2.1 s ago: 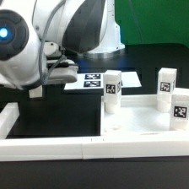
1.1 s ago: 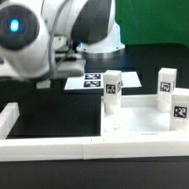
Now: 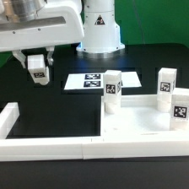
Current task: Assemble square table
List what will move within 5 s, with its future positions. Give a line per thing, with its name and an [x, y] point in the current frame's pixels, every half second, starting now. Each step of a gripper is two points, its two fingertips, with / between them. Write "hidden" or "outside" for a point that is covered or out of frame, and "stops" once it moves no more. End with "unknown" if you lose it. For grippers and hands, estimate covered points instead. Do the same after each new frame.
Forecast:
white tagged table leg: [38, 69] [42, 69] [64, 64] [89, 60] [105, 65] [112, 68] [110, 79] [110, 86] [110, 93] [110, 100] [110, 106]
white tagged table leg: [181, 111] [181, 111] [181, 111] [181, 111] [181, 111] [181, 111] [181, 111] [181, 111] [180, 111] [178, 111] [176, 111]
gripper: [30, 67]/[44, 65] [51, 58]/[66, 58] [49, 58]/[64, 58] [95, 49]/[111, 48] [94, 56]/[110, 55] [105, 58]/[122, 56] [102, 71]/[119, 70] [104, 82]/[121, 82] [102, 84]/[118, 85] [108, 91]/[124, 92] [103, 97]/[120, 98]

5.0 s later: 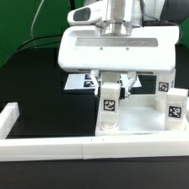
white tagged table leg: [110, 106] [110, 108] [110, 108] [110, 108] [110, 108] [111, 109] [113, 110] stops
white square tabletop: [140, 116] [139, 116] [139, 116] [139, 116] [140, 116] [139, 116] [139, 116] [139, 116] [140, 116] [142, 116] [144, 117]
white tagged table leg: [111, 89] [110, 89] [110, 89] [110, 89] [110, 89] [108, 90] [107, 90] [107, 90] [108, 90] [111, 90] [113, 90]
white tagged table leg: [165, 88] [164, 88] [164, 88] [164, 88] [164, 88] [162, 87] [160, 87] [160, 87] [162, 87] [164, 88] [167, 88]
white tagged table leg: [176, 111] [175, 111] [175, 111] [175, 111] [176, 111] [177, 110] [179, 109] [179, 109] [180, 110] [181, 110] [182, 111]
gripper: [103, 97]/[120, 98] [98, 98]/[125, 100] [95, 97]/[133, 98] [92, 98]/[129, 99] [100, 97]/[120, 98] [104, 97]/[114, 101] [109, 98]/[113, 103] [106, 96]/[132, 104] [96, 100]/[134, 100] [105, 100]/[125, 101] [116, 98]/[127, 102]

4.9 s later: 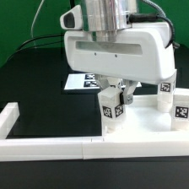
white tagged table leg: [113, 110] [114, 110] [116, 110] [118, 111] [119, 111] stops
gripper: [112, 99]/[124, 102] [122, 98]/[124, 103] [109, 99]/[139, 104] [97, 103]/[135, 100] [108, 102]/[124, 102] [111, 99]/[121, 103] [116, 98]/[118, 106] [111, 99]/[137, 106] [101, 102]/[139, 103] [112, 103]/[128, 105] [116, 102]/[124, 107]

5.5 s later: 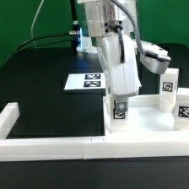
gripper: [117, 101]/[121, 109] [105, 102]/[131, 110] [101, 106]/[140, 103] [111, 105]/[127, 105] [117, 101]/[125, 107] [119, 101]/[121, 108] [109, 100]/[138, 105] [100, 102]/[139, 101] [110, 102]/[126, 103] [115, 99]/[122, 104] [117, 99]/[117, 106]

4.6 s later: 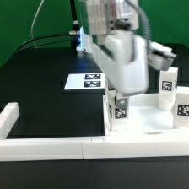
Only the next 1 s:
white tagged table leg: [118, 113] [115, 113] [112, 111]
white square tabletop: [145, 115] [144, 115] [142, 113]
white tagged table leg: [114, 89] [115, 87] [114, 83]
white tagged table leg: [168, 87] [169, 85] [169, 82]
white tagged table leg: [184, 109] [182, 111] [178, 111]
gripper: [116, 99]/[120, 105] [118, 99]/[116, 106] [116, 98]/[108, 104]

